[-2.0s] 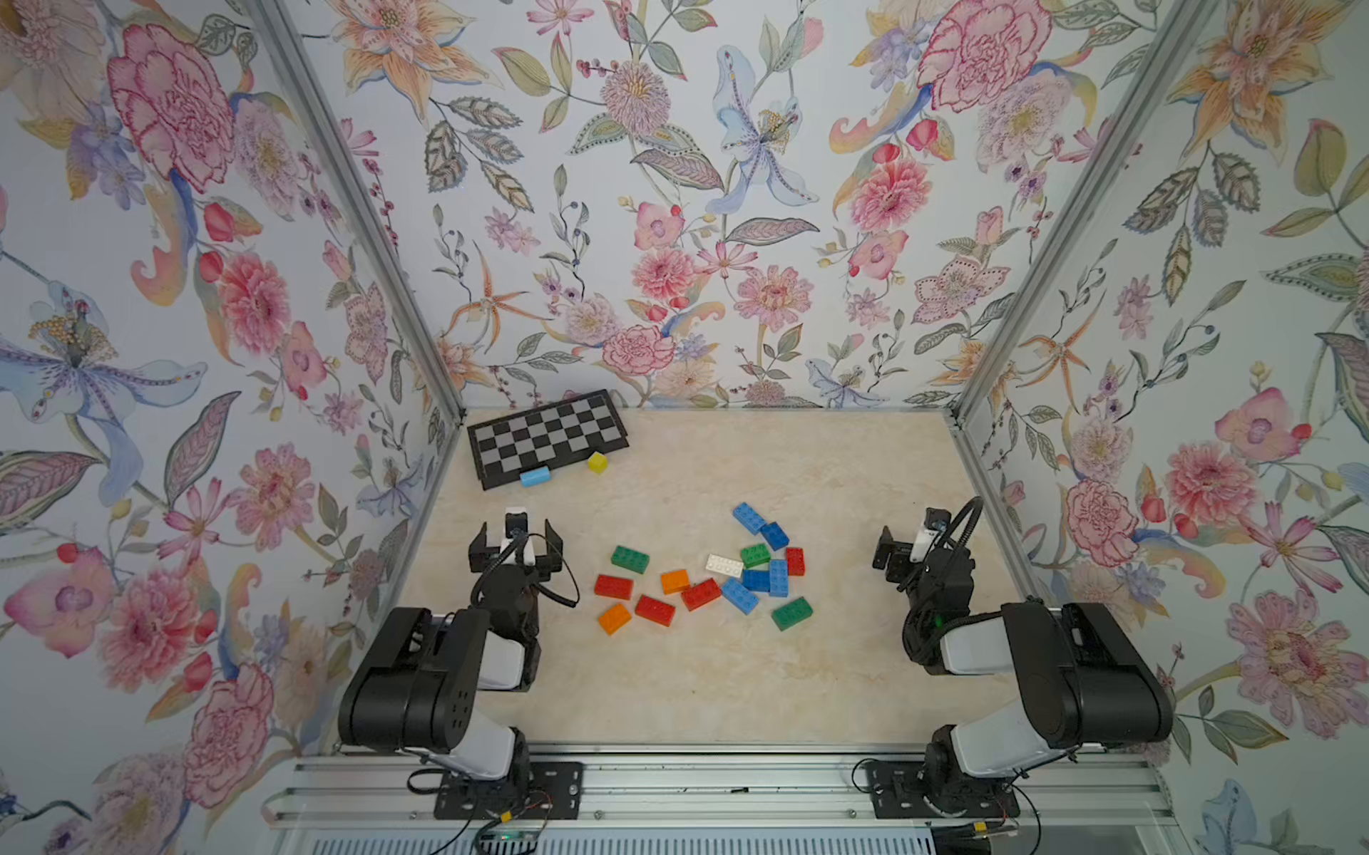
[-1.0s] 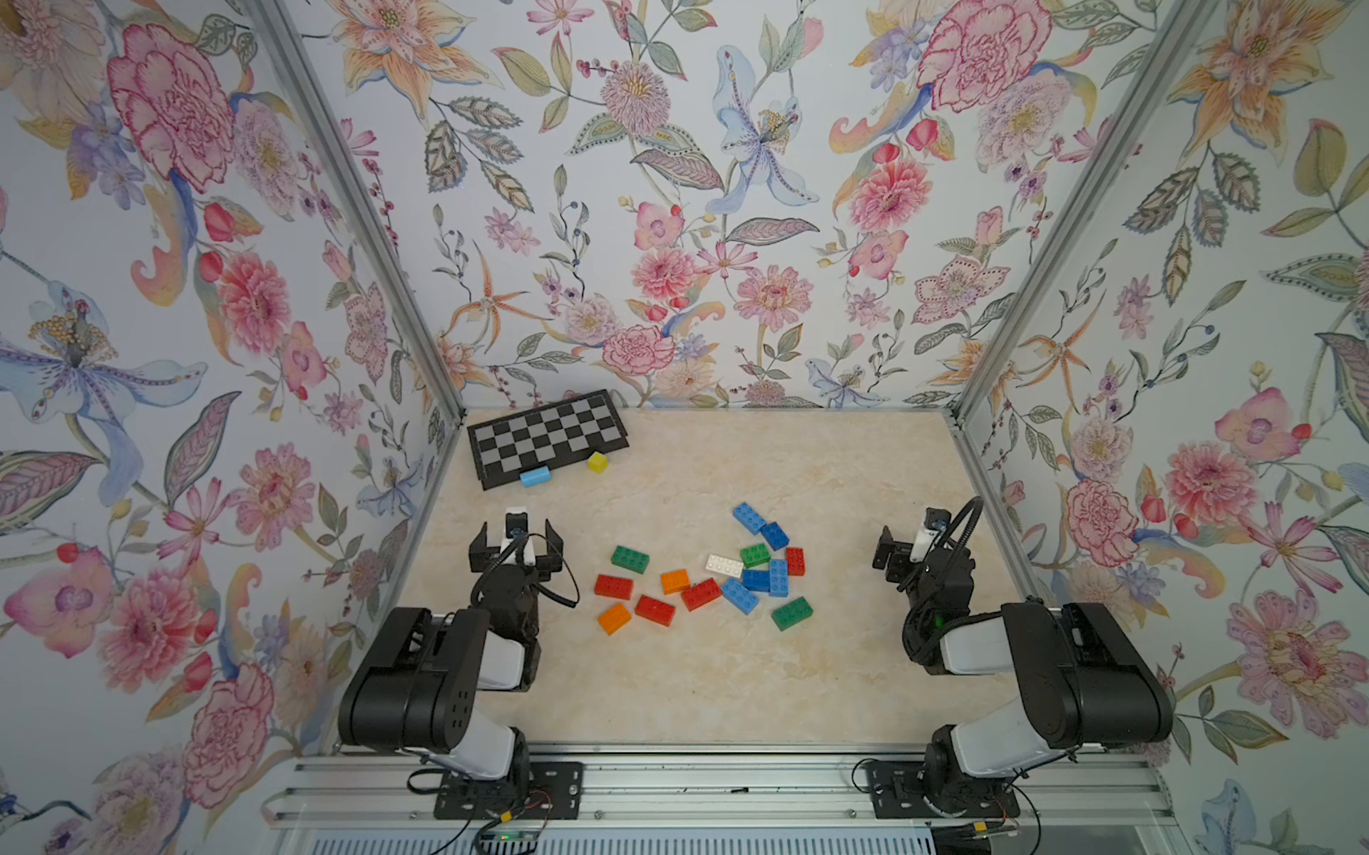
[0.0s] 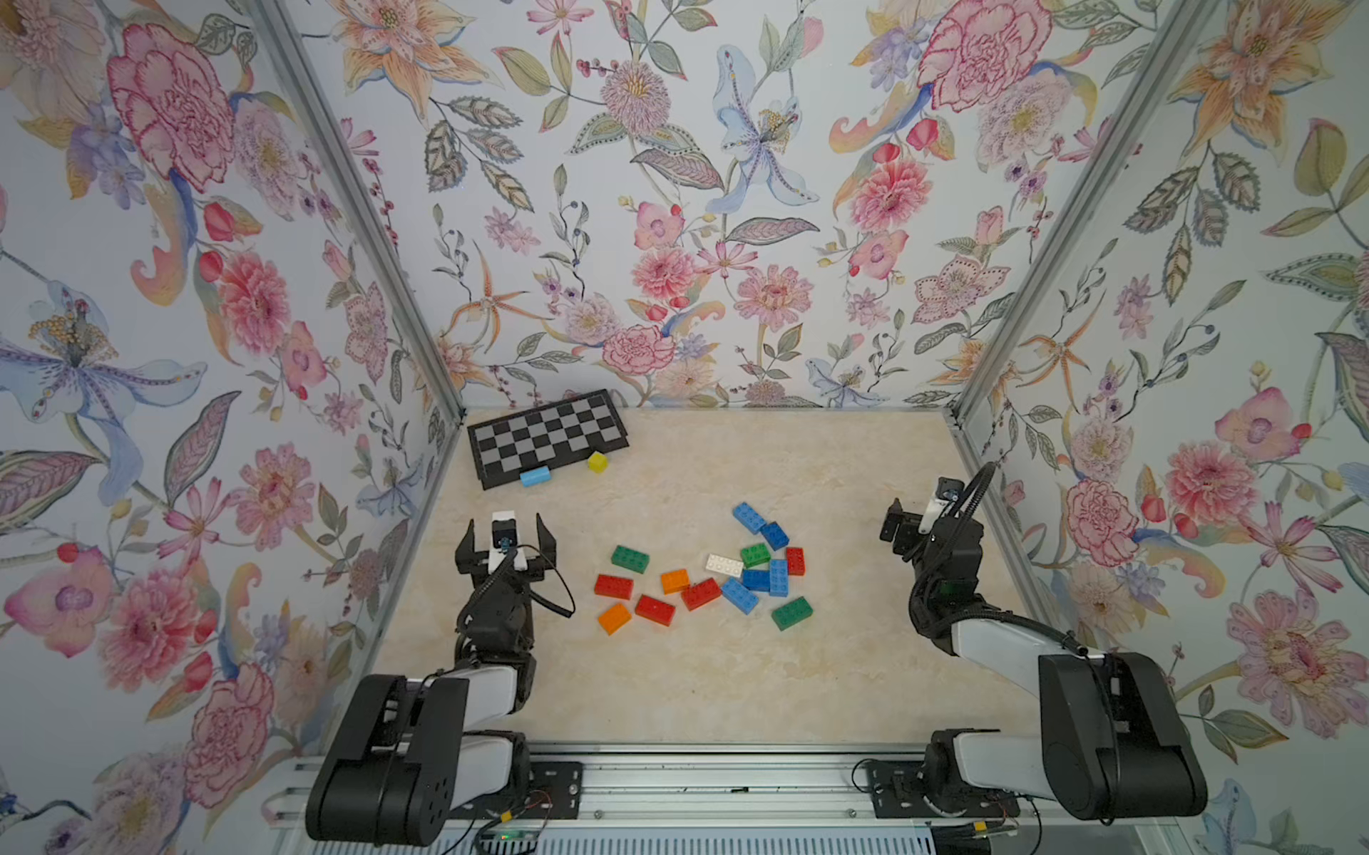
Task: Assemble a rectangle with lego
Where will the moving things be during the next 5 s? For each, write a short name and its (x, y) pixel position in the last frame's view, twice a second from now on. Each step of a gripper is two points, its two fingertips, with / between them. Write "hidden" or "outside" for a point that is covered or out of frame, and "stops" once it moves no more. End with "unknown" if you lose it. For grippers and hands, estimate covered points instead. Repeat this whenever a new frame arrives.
red lego brick: (796, 560) (796, 560) (796, 560) (796, 560) (797, 561) (801, 564) (821, 561) (839, 557) stops
robot's left gripper: (476, 522)/(538, 516) (510, 494)/(572, 490) (531, 507)/(589, 502) (537, 509)/(593, 504) (539, 509)/(596, 504) (540, 509)/(596, 504) (537, 506)/(593, 501) (533, 505)/(590, 498) (541, 505)/(597, 498) (538, 501)/(594, 494) (524, 499)/(583, 489)
robot's right gripper: (896, 502)/(953, 512) (851, 522)/(908, 531) (799, 545)/(830, 548) (782, 555)/(809, 557) (786, 550)/(809, 552) (791, 560)/(808, 561) (822, 551)/(838, 553) (828, 552)/(844, 553) (830, 556)/(845, 557) (825, 555)/(857, 558) (751, 550)/(781, 550)

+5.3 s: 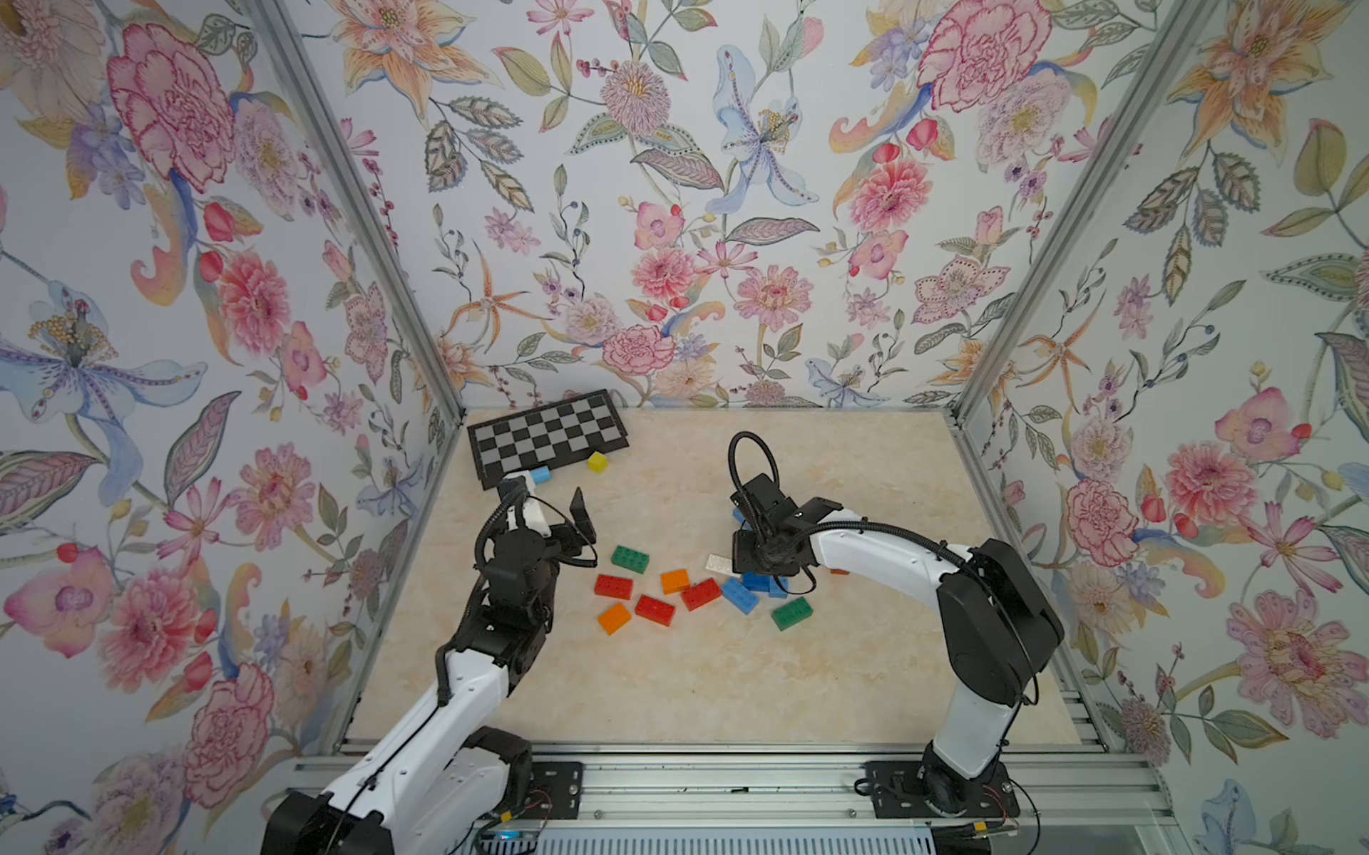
robot's left gripper: (522, 501)/(580, 491) (528, 506)/(585, 496) (527, 509)/(585, 500) (528, 509)/(586, 500) (528, 512)/(585, 503) (528, 513)/(585, 504) (525, 512)/(583, 502) (532, 509)/(588, 499) (541, 507)/(595, 497) stops
robot's right gripper: (735, 560)/(765, 563) (734, 554)/(765, 559) (726, 547)/(757, 552) (728, 534)/(761, 540) (725, 535)/(760, 543) (728, 541)/(745, 544) (727, 541)/(743, 541) (824, 573)/(841, 574) (851, 621)/(869, 621) (843, 612)/(860, 612) (833, 588)/(849, 589)

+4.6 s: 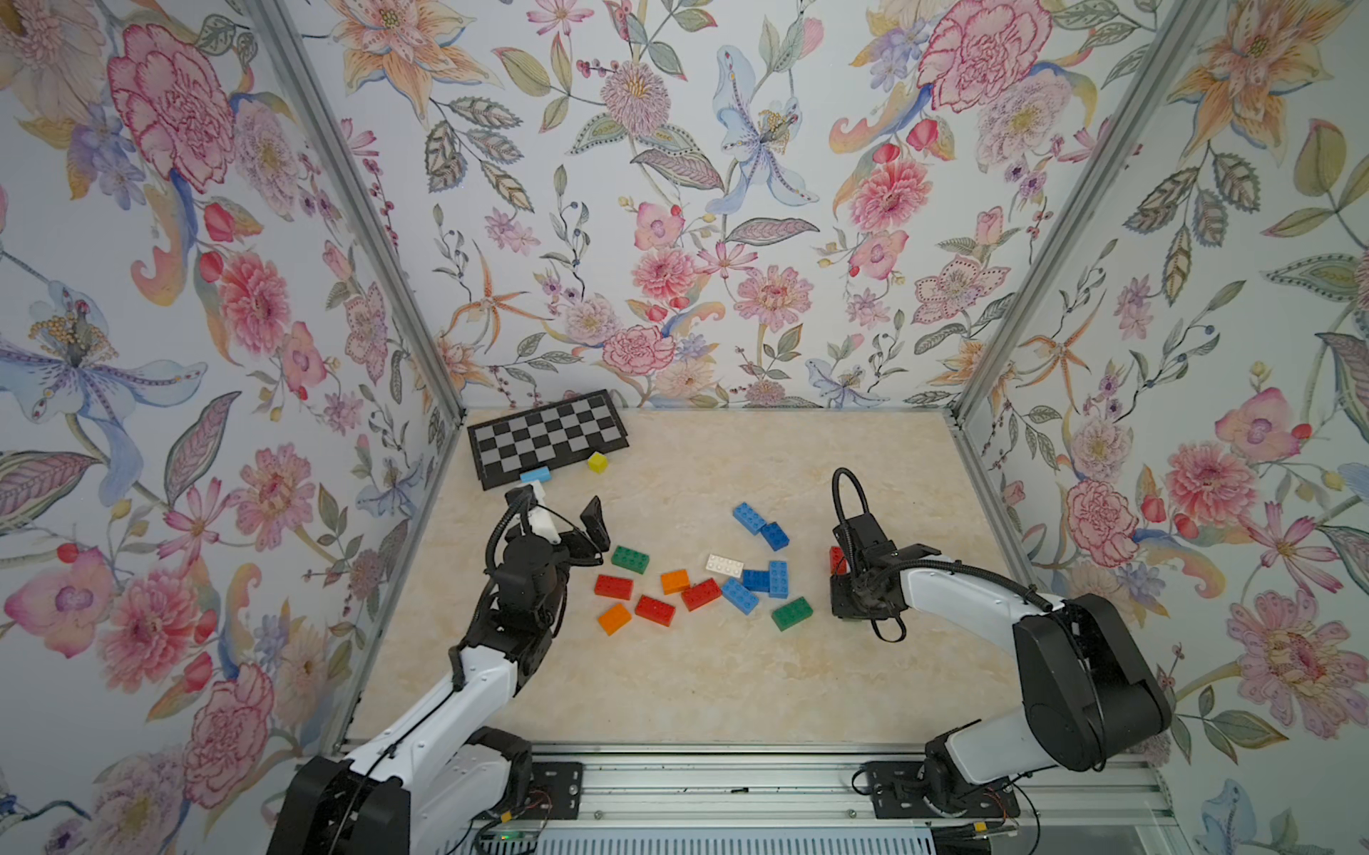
robot's right gripper: (840, 606)/(857, 607) (833, 586)/(849, 587) (834, 582)/(850, 584) (829, 581)/(850, 583) (828, 581)/(850, 583) (817, 565)/(854, 571) (757, 554)/(797, 558) (709, 563)/(749, 567) (701, 568)/(739, 572) (697, 560)/(736, 565) (691, 556)/(730, 556)

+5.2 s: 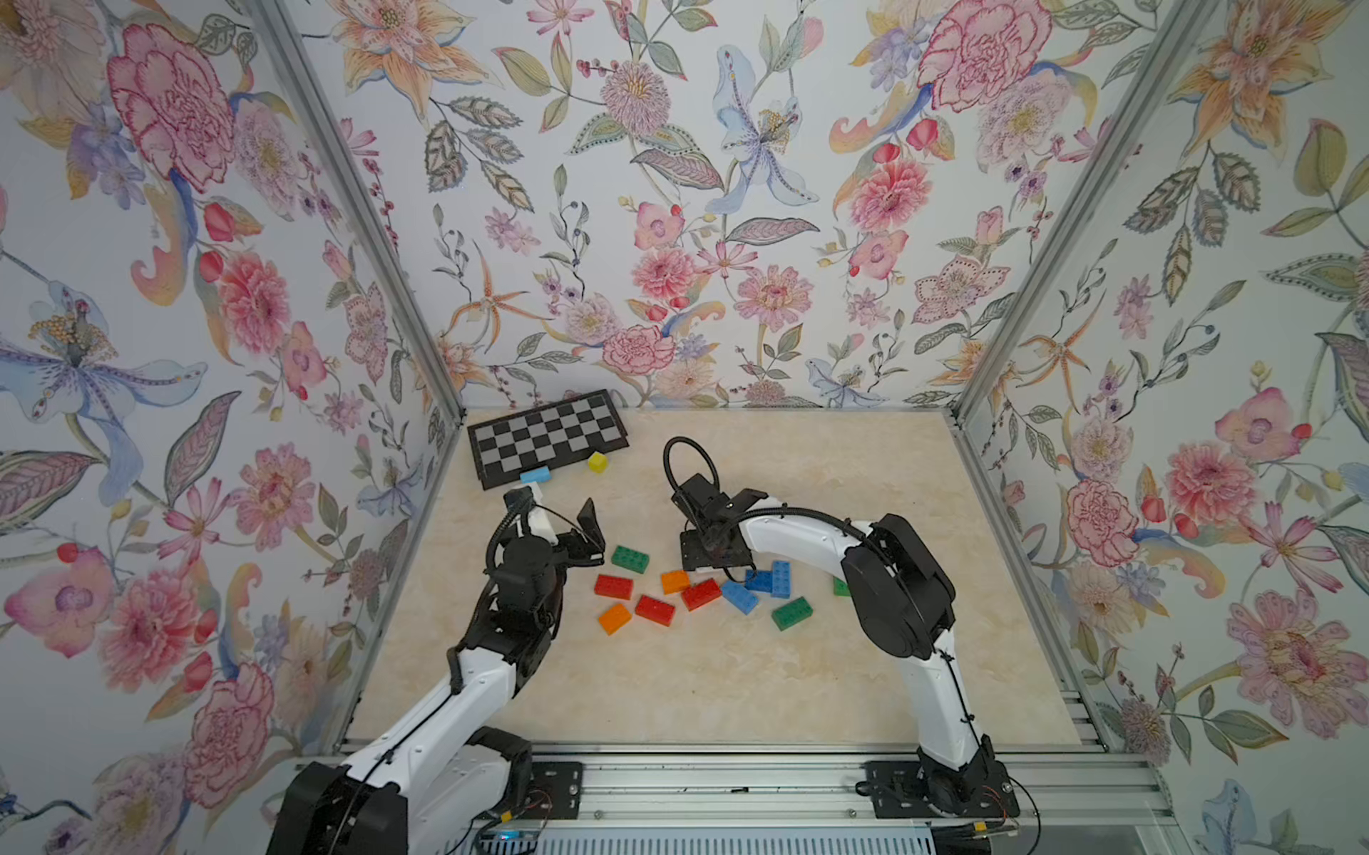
robot's right gripper: (689, 559)/(727, 556) (694, 563)/(728, 558) (712, 548)/(745, 544) (832, 548)/(868, 551) (842, 560)/(877, 562) (838, 563)/(872, 564) stops

